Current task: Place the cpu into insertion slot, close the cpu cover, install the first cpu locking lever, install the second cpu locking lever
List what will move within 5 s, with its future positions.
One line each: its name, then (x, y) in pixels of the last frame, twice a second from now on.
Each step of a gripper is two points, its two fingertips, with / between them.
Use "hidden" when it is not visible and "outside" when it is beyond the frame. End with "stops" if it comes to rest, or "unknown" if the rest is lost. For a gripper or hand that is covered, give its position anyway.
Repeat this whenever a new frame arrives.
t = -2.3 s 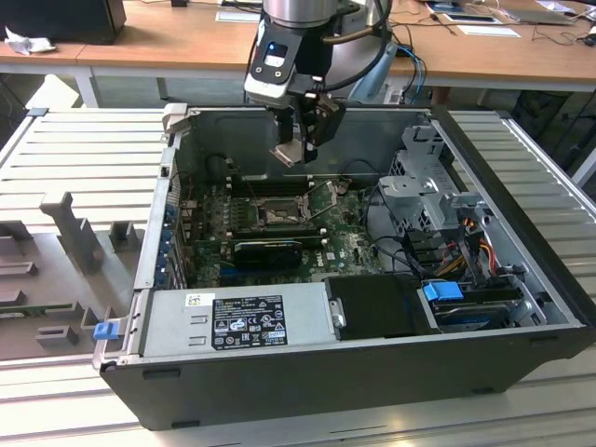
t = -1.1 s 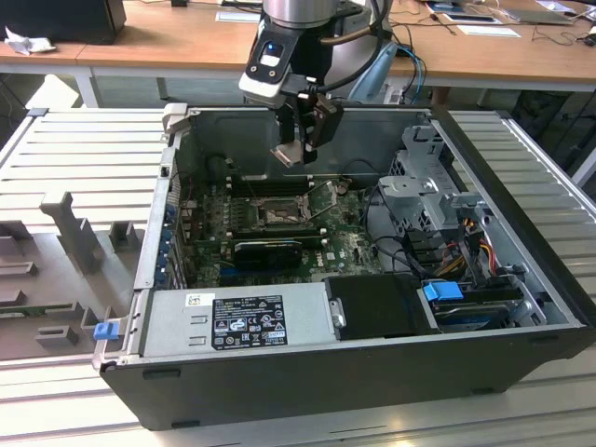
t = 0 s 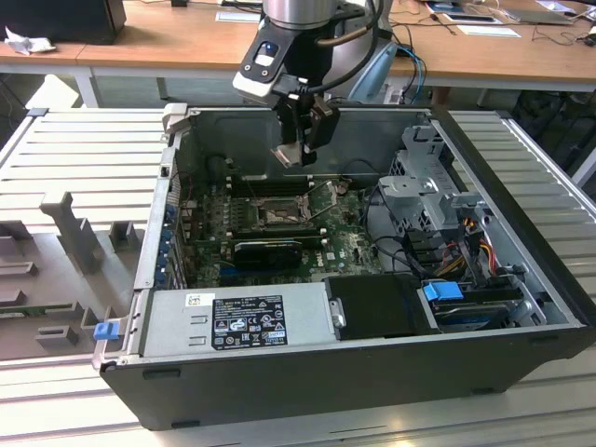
silver CPU chip: (292, 154) (292, 154) (292, 156) (292, 158) (292, 160) (292, 162) (292, 163) (292, 164) (292, 166) stops
gripper: (306, 164)/(291, 147) (306, 165)/(291, 147) (305, 167)/(291, 149) (305, 169)/(291, 151) (305, 171)/(291, 153) (305, 173)/(291, 155) (305, 174)/(291, 157) (304, 176)/(290, 158) (304, 177)/(291, 159) stops

